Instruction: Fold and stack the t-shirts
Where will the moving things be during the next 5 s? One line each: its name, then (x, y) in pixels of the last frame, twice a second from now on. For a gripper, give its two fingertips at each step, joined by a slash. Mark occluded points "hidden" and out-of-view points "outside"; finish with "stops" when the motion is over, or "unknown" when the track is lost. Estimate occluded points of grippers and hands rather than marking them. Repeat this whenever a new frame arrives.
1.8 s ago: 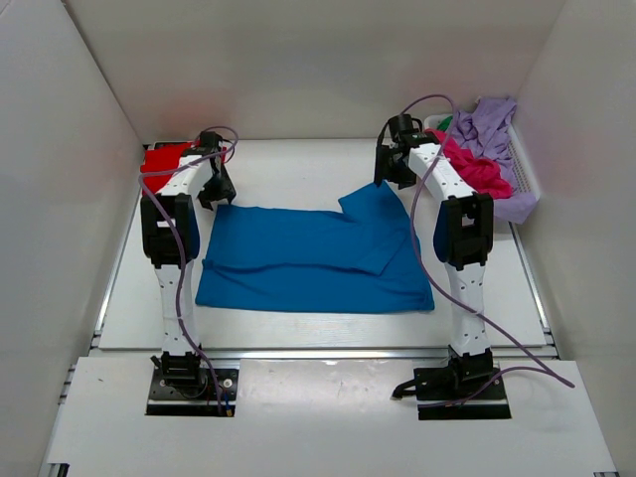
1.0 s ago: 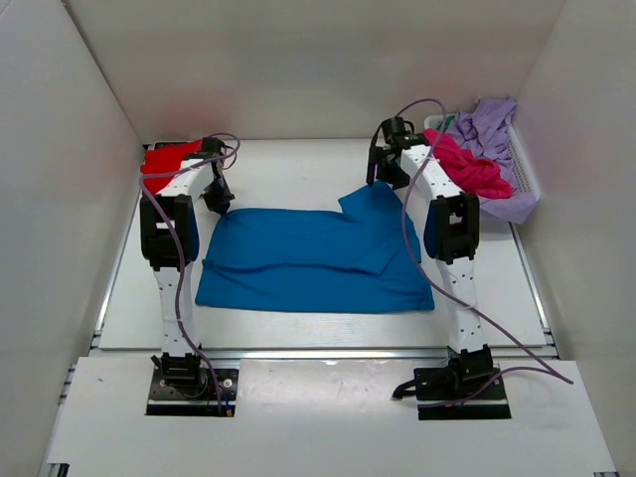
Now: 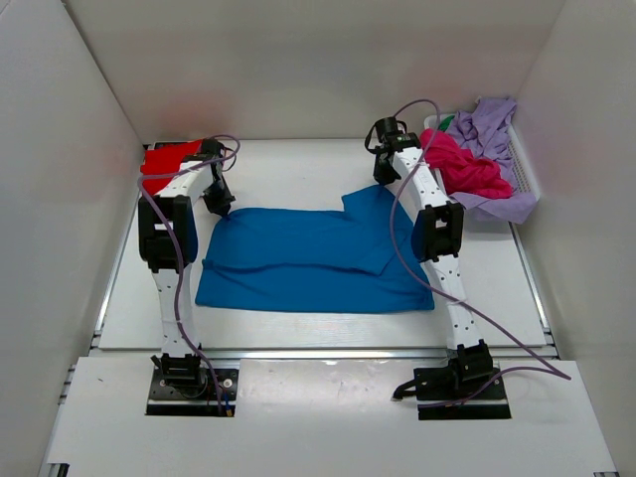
blue t-shirt: (320, 256) (321, 253) (321, 251) (316, 255) (316, 260) (318, 265) stops
robot's left gripper: (226, 216)/(226, 216) (223, 218)/(223, 218) (222, 219)/(222, 219) (222, 221)/(222, 221) (215, 221)/(215, 221) (211, 229)/(211, 229) (211, 249)/(211, 249) (209, 252)/(209, 252) (203, 271)/(215, 266) (210, 230)/(212, 229) (224, 273)/(226, 272)
robot's right gripper: (383, 184)/(385, 184) (390, 176)/(393, 176) (390, 170)/(393, 170) (396, 196)/(399, 196) (406, 218)/(409, 218) (410, 227)/(413, 227) (413, 242)/(416, 242) (414, 254)/(417, 254) (412, 265)/(422, 266) (407, 246)/(418, 247) (395, 278)/(404, 279)

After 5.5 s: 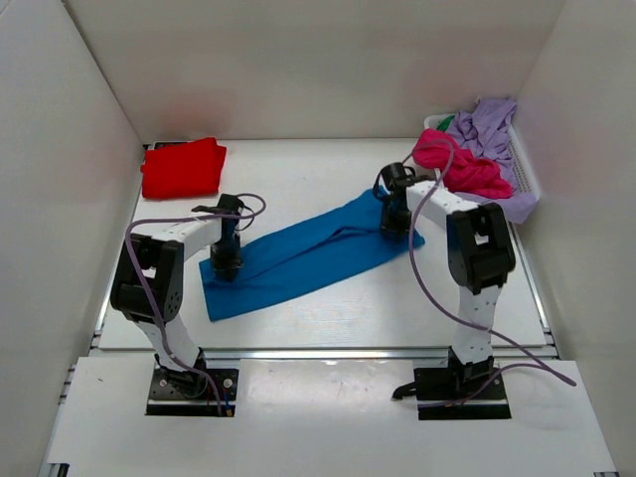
blue t-shirt: (311, 254) (299, 242) (306, 247) (304, 247) (304, 247) (305, 248) (318, 252) (329, 252) stops
robot's left gripper: (231, 279)/(232, 279) (254, 294)/(256, 294) (263, 286)/(266, 286) (289, 190)/(290, 190) (307, 196)/(309, 195) (316, 197)/(318, 195) (309, 191)/(310, 191) (303, 190)/(303, 190) (296, 192)/(296, 192) (276, 182)/(279, 181) (276, 280)/(277, 280)
robot's right gripper: (387, 237)/(396, 238) (352, 188)/(362, 189) (365, 177)/(376, 177) (322, 261)/(332, 257) (290, 289)/(298, 285) (289, 309)/(296, 305) (331, 309)/(337, 306) (349, 309)/(355, 305) (354, 309)/(360, 305) (348, 311)/(362, 299) (355, 316)/(369, 309)

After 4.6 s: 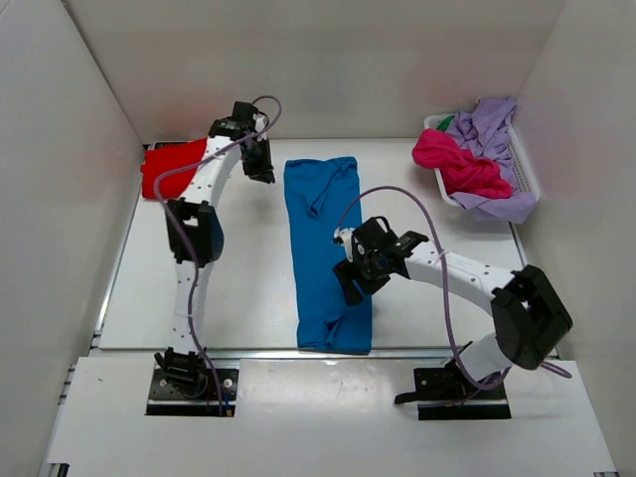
robot's left gripper: (272, 182)/(275, 182) (277, 302)/(280, 302) (299, 314)/(303, 314) (302, 330)/(308, 331) (302, 337)/(302, 337) (292, 342)/(292, 342) (289, 339)/(295, 339) (292, 346)/(300, 346) (296, 351)/(302, 351) (289, 352)/(301, 352) (300, 345)/(300, 345)
robot's right gripper: (347, 303)/(363, 291) (357, 322)/(371, 316) (361, 328)/(374, 324) (363, 333)/(375, 330) (365, 337)/(368, 337) (368, 340)/(370, 339) (365, 339)/(376, 337) (363, 346)/(376, 344) (367, 348)/(369, 348) stops

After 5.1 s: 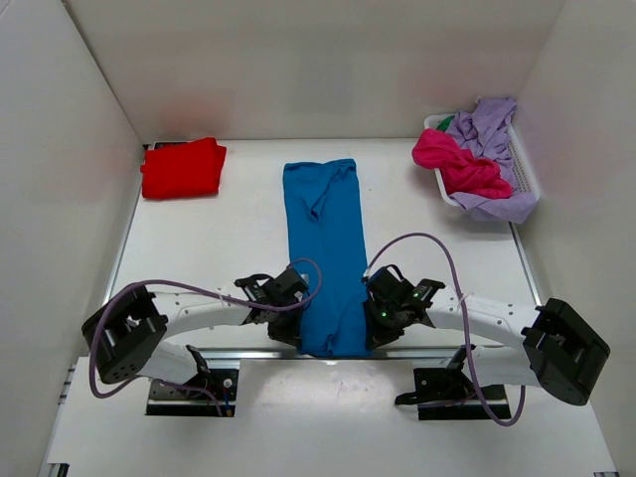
blue t-shirt: (327, 257) (326, 246) (326, 234) (326, 227) (325, 223) (324, 218) stops
robot's left gripper: (300, 343)/(300, 343) (298, 329)/(298, 329) (296, 279)/(296, 279) (292, 255)/(292, 255) (292, 239)/(292, 239) (291, 235)/(291, 235) (292, 208)/(298, 205) (286, 244)/(297, 241) (283, 275)/(297, 271) (288, 276)/(301, 271) (293, 274)/(305, 270)
robot's right gripper: (366, 346)/(369, 346) (363, 331)/(366, 330) (367, 283)/(370, 283) (363, 248)/(365, 248) (362, 231)/(364, 230) (358, 225)/(360, 225) (360, 215)/(369, 214) (367, 233)/(380, 231) (363, 267)/(380, 266) (360, 266)/(374, 266) (356, 268)/(367, 268)

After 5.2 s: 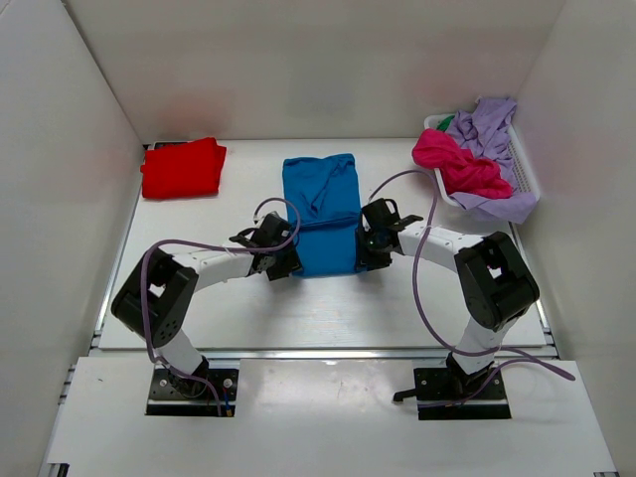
blue t-shirt: (325, 216) (322, 227) (318, 248) (318, 266) (318, 260) (319, 248) (320, 242) (320, 239) (319, 230) (319, 221) (320, 220)
robot's left gripper: (288, 273)/(301, 268) (296, 270)/(296, 270) (282, 305)/(282, 305) (272, 328)/(272, 328) (275, 299)/(275, 299) (275, 255)/(275, 255) (280, 233)/(280, 233) (277, 222)/(277, 222) (279, 209)/(279, 209) (278, 206)/(279, 206) (269, 189)/(274, 182)
robot's right gripper: (357, 268)/(367, 268) (359, 267)/(362, 267) (358, 303)/(361, 302) (357, 334)/(360, 334) (360, 302)/(363, 302) (360, 259)/(363, 258) (362, 237)/(365, 236) (357, 214)/(360, 214) (351, 204)/(353, 204) (344, 195)/(349, 194) (346, 184)/(359, 185)

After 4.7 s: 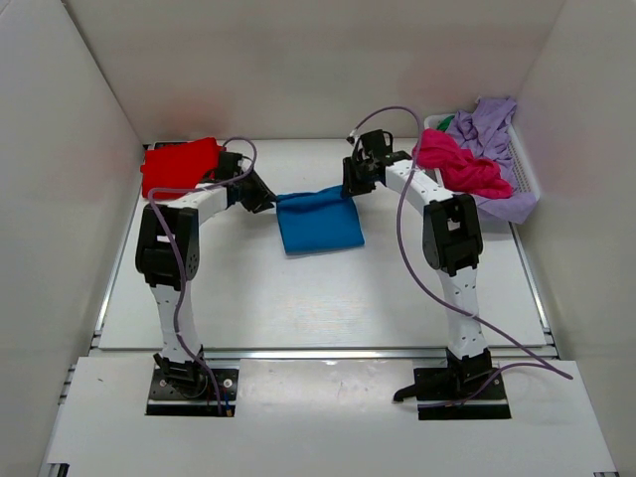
blue t-shirt: (319, 221) (320, 219) (321, 219) (321, 219) (321, 219) (321, 219) (316, 216) (309, 213) (296, 207) (254, 185) (211, 162)
robot's left gripper: (273, 205)/(278, 200) (270, 188)/(275, 182) (284, 200)/(290, 196) (287, 184)/(292, 180) (274, 211)/(286, 205) (275, 223)/(294, 216) (279, 222)/(298, 219) (294, 218)/(294, 218) (271, 190)/(271, 190) (226, 156)/(226, 156) (198, 144)/(198, 144)
robot's right gripper: (343, 195)/(349, 194) (347, 171)/(366, 171) (357, 177)/(359, 177) (358, 207)/(360, 207) (365, 209)/(367, 208) (368, 219)/(370, 219) (375, 217)/(377, 217) (377, 218)/(379, 218) (383, 215)/(385, 215) stops

